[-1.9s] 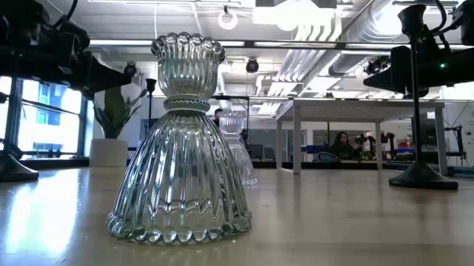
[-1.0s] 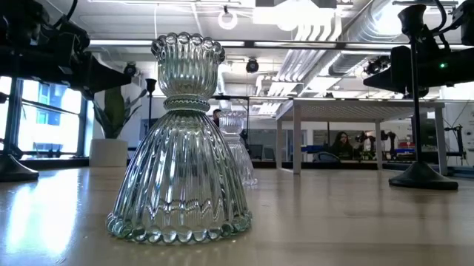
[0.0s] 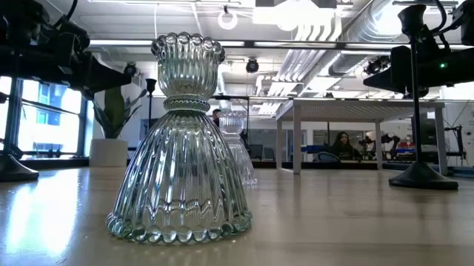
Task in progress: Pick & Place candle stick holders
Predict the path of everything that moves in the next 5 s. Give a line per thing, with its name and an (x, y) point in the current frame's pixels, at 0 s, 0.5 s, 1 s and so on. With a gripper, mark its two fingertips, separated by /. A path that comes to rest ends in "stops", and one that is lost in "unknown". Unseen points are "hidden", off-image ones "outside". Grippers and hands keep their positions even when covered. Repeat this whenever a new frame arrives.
black metal candlestick holder: (418, 102) (418, 102) (418, 102) (418, 102) (418, 102) (418, 102) (418, 102) (418, 102) (402, 79) (347, 25) (336, 36)
robot's right gripper: (365, 82)/(366, 82) (365, 82)/(366, 83) (366, 42)/(366, 43) (348, 32)/(348, 32) (382, 1)/(382, 1) outside/(440, 8) (443, 48)/(440, 62) (400, 67)/(403, 78) (390, 44)/(390, 46) outside (333, 12)/(334, 12)

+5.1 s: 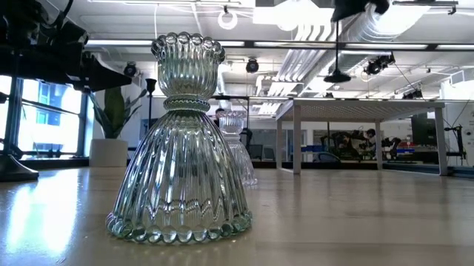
black metal candlestick holder: (337, 41) (338, 72) stops
robot's left gripper: (130, 84)/(130, 84) (131, 83)/(131, 83) (131, 80)/(131, 80) (131, 80)/(131, 80) (131, 80)/(131, 80) (129, 75)/(129, 75) (129, 74)/(129, 74) (131, 64)/(131, 64) (152, 85)/(152, 85) (145, 100)/(153, 98) (154, 102)/(162, 100)
robot's right gripper: (331, 22)/(332, 23) (332, 55)/(333, 55) (329, 59)/(330, 60) (330, 63)/(330, 63) (329, 61)/(334, 62) (333, 25)/(342, 29) (334, 14)/(335, 15) (329, 30)/(329, 30) (326, 38)/(326, 38) stops

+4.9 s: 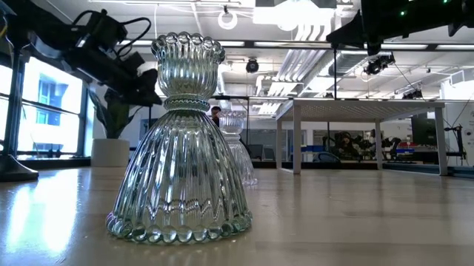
black metal candlestick holder: (150, 124) (150, 118) (153, 95) (175, 72) (198, 50) (234, 56) (261, 89) (271, 108) stops
robot's left gripper: (153, 102)/(162, 100) (157, 93)/(158, 93) (159, 69)/(160, 68) (167, 28)/(167, 26) outside (237, 20)/(237, 17) (269, 52)/(269, 50) (279, 75)/(279, 73) (271, 62)/(272, 52) (229, 31)/(229, 27) (213, 60)/(213, 59)
robot's right gripper: (326, 38)/(326, 38) (326, 38)/(326, 38) (326, 38)/(326, 38) (326, 39)/(326, 39) (326, 39)/(326, 39) (326, 40)/(326, 41) (326, 41)/(326, 41) (326, 41)/(326, 41) (326, 41)/(326, 41) (325, 51)/(325, 51) (304, 63)/(305, 68)

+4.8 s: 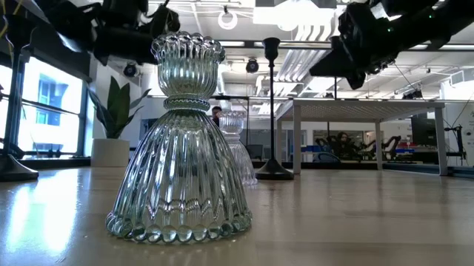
black metal candlestick holder: (273, 111) (273, 111) (273, 110) (273, 108) (273, 106) (285, 78) (297, 50) (299, 67) (299, 71) stops
robot's right gripper: (309, 72)/(309, 72) (286, 55)/(289, 69) (273, 57)/(278, 71) (258, 65)/(263, 73) (258, 60)/(259, 62) (283, 1)/(284, 3) (291, 27)/(293, 28) (292, 46)/(294, 46) (293, 54)/(295, 54) (291, 53)/(294, 54) (287, 52)/(294, 54)

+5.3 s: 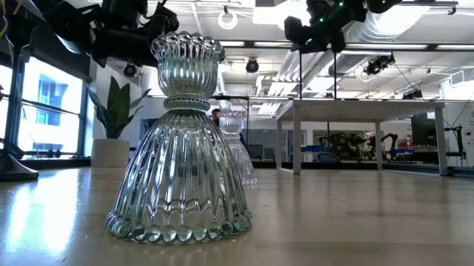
robot's left gripper: (212, 62)/(212, 62) (212, 62)/(212, 62) (211, 70)/(211, 69) (147, 63)/(147, 63) (52, 67)/(52, 67) outside (14, 74)/(5, 61) (11, 67)/outside (31, 63)/(18, 44) (40, 69)/(28, 52) (24, 69)/(12, 50)
robot's right gripper: (292, 49)/(300, 52) (298, 46)/(306, 48) (297, 52)/(298, 52) (307, 65)/(307, 65) (305, 59)/(305, 59) stops

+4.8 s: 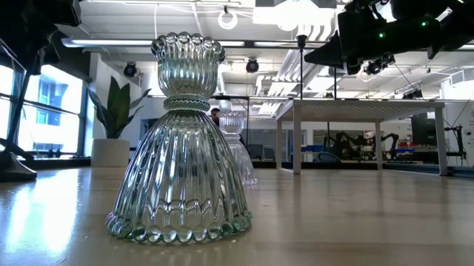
black metal candlestick holder: (20, 102) (15, 101) (10, 100) (7, 100) (7, 100) (7, 100) (7, 100) (5, 99) (19, 89) (102, 74) (164, 82)
robot's left gripper: (34, 72)/(21, 55) (15, 66)/(2, 44) outside outside (22, 20)/outside (32, 29)/outside (29, 35)/outside (27, 37)/(1, 21) (16, 32)/outside (95, 6)/outside (155, 48)/(150, 40)

